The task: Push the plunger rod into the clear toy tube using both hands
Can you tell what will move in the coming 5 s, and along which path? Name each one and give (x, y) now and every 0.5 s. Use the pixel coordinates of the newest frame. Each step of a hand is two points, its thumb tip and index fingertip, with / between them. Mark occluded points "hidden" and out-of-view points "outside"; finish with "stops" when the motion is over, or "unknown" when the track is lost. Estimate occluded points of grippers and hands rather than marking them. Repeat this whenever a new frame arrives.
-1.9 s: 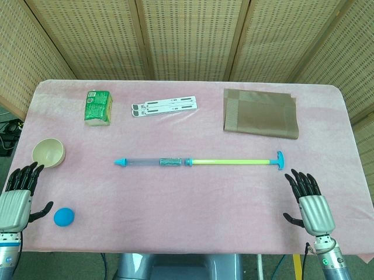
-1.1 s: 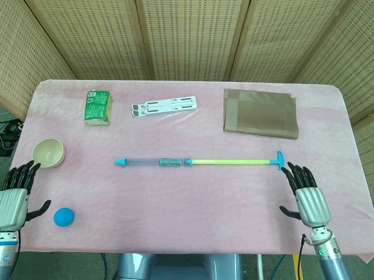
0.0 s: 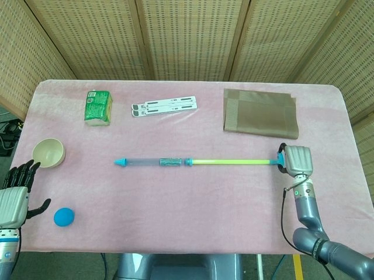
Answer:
clear toy water syringe with green plunger: (199, 162) (199, 162) (199, 161) (199, 161) (200, 162) (197, 163) (191, 162) (198, 157) (203, 155) (204, 156) (202, 158)
left robot hand: (50, 199)/(40, 163) (50, 199)/(40, 163) (51, 199)/(41, 162) (52, 199)/(43, 163) (53, 200)/(44, 163) (54, 201)/(45, 164) (56, 201)/(49, 164) (60, 183)/(56, 151) (71, 171)/(70, 145) (84, 161)/(85, 145) (97, 160)/(100, 144)
right robot hand: (279, 166)/(279, 152) (273, 165)/(275, 155) (273, 163)/(273, 157) (273, 163)/(274, 157) (273, 165)/(273, 159) (270, 166)/(271, 161) (267, 164)/(267, 158) (277, 159)/(278, 153) (283, 159)/(284, 152) (285, 160)/(286, 154) (284, 163)/(284, 156)

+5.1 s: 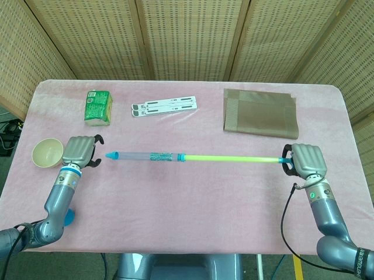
clear toy water syringe with green plunger: (201, 158) (198, 159) (195, 159) (198, 166) (196, 165) (196, 164) (195, 165) (195, 169) (194, 174) (192, 178) (190, 179)
left robot hand: (100, 160)/(103, 143) (107, 163)/(110, 147) (110, 165)/(114, 148) (113, 165)/(116, 150) (114, 172)/(119, 155) (116, 170)/(120, 162) (117, 170)/(120, 162) (124, 173)/(128, 164) (133, 175)/(138, 167) (139, 177)/(144, 168) (141, 178)/(146, 169)
right robot hand: (283, 163)/(284, 157) (280, 165)/(280, 159) (279, 166)/(279, 160) (279, 166)/(280, 159) (279, 166)/(279, 159) (279, 165)/(279, 159) (275, 168)/(275, 162) (265, 173)/(265, 167) (254, 179)/(253, 173) (243, 185)/(242, 179) (238, 188)/(237, 181)

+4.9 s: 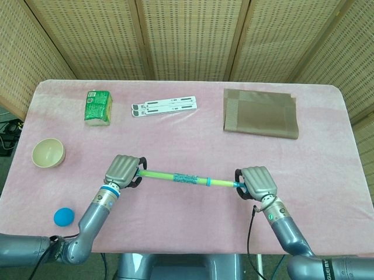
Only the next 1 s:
clear toy water syringe with green plunger: (190, 179) (190, 180) (195, 204)
left robot hand: (140, 177)/(145, 169) (142, 180)/(148, 169) (138, 186)/(145, 163)
right robot hand: (238, 188)/(237, 181) (237, 187)/(236, 181) (250, 191)/(247, 172)

